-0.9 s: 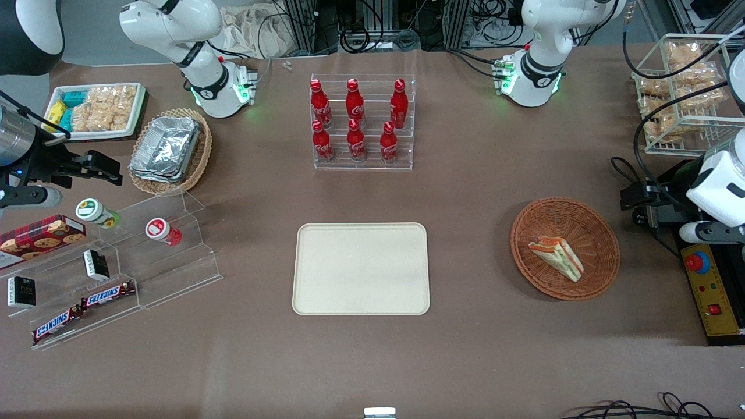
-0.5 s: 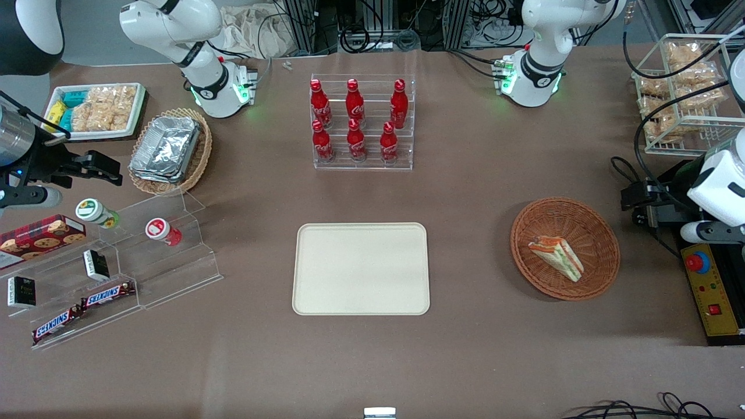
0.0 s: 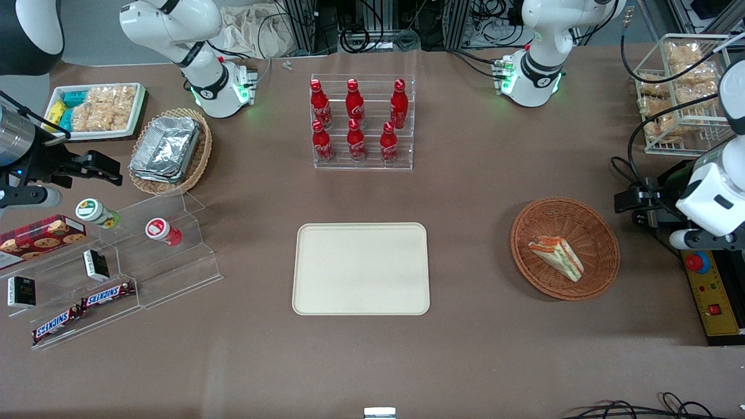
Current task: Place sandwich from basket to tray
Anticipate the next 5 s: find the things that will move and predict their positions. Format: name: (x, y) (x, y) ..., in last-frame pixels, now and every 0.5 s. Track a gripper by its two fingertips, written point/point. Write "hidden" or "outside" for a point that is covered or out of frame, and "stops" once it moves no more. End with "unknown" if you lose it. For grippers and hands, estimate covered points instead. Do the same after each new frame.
wrapped triangular sandwich: (558, 256) (558, 256) (558, 256) (558, 256) (562, 251) (574, 236) (587, 222) (524, 221) hidden hidden hidden
gripper: (617, 215)/(662, 214) (589, 243)/(622, 229) (571, 264)/(592, 241) (563, 262)/(582, 240) (564, 265)/(579, 245) (568, 257)/(574, 249) (599, 227)/(602, 222) (539, 226)/(543, 223) (436, 234)/(441, 234) (414, 253)/(418, 253) (409, 263)/(418, 263)

